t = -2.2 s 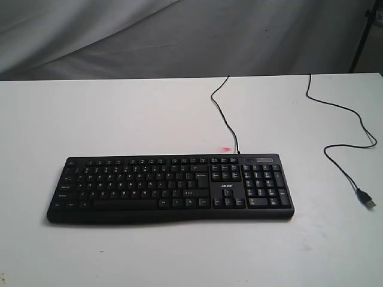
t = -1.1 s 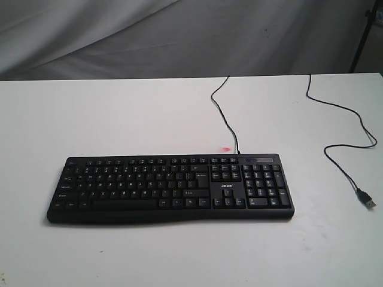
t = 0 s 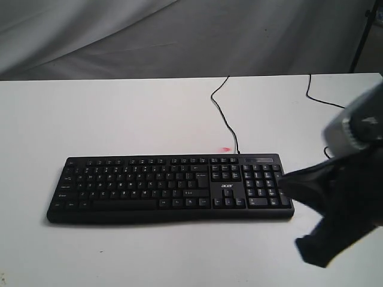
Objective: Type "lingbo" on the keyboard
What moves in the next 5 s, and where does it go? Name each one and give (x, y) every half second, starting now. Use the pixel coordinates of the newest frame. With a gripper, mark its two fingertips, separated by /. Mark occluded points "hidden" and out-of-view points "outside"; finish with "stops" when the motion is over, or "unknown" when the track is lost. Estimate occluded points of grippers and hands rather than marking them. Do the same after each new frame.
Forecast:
robot's right gripper: (288, 186)/(288, 186) (178, 160)/(178, 160) (156, 170)/(156, 170) (144, 173)/(144, 173) (156, 178)/(156, 178) (156, 178)/(156, 178) (157, 180)/(157, 180) (144, 164)/(144, 164) (144, 167)/(144, 167) (146, 172)/(146, 172) (146, 173)/(146, 173)

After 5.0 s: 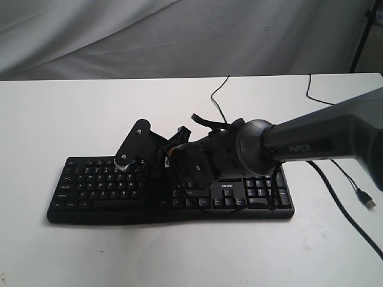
robot's right gripper: (146, 173)/(146, 173) (139, 164)/(139, 164) (129, 187)/(129, 187) (129, 188)/(129, 188) (130, 192)/(130, 192) (112, 168)/(112, 168) (116, 180)/(116, 180) (116, 180)/(116, 180) (116, 182)/(116, 182) (117, 178)/(117, 178) (118, 186)/(118, 186)

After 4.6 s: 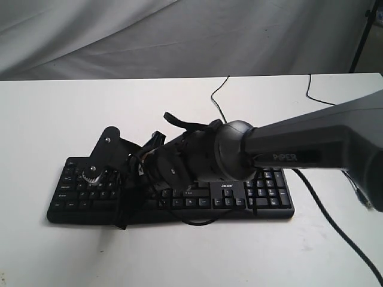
robot's right gripper: (122, 183)/(122, 183) (115, 188)/(115, 188) (116, 190)/(116, 190) (117, 193)/(117, 193) (117, 194)/(117, 194) (117, 187)/(117, 187) (135, 155)/(135, 155) (150, 165)/(150, 165) (157, 169)/(157, 169) (158, 173)/(158, 173) (156, 164)/(156, 164)

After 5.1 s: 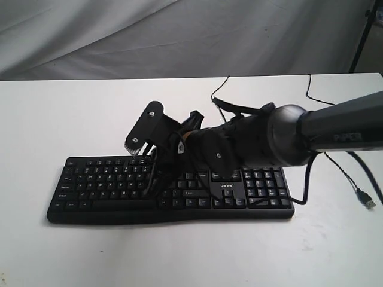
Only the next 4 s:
robot's right gripper: (153, 156)/(153, 156) (182, 157)/(182, 157) (250, 169)/(250, 169) (269, 161)/(269, 161) (331, 163)/(331, 163) outside outside outside outside

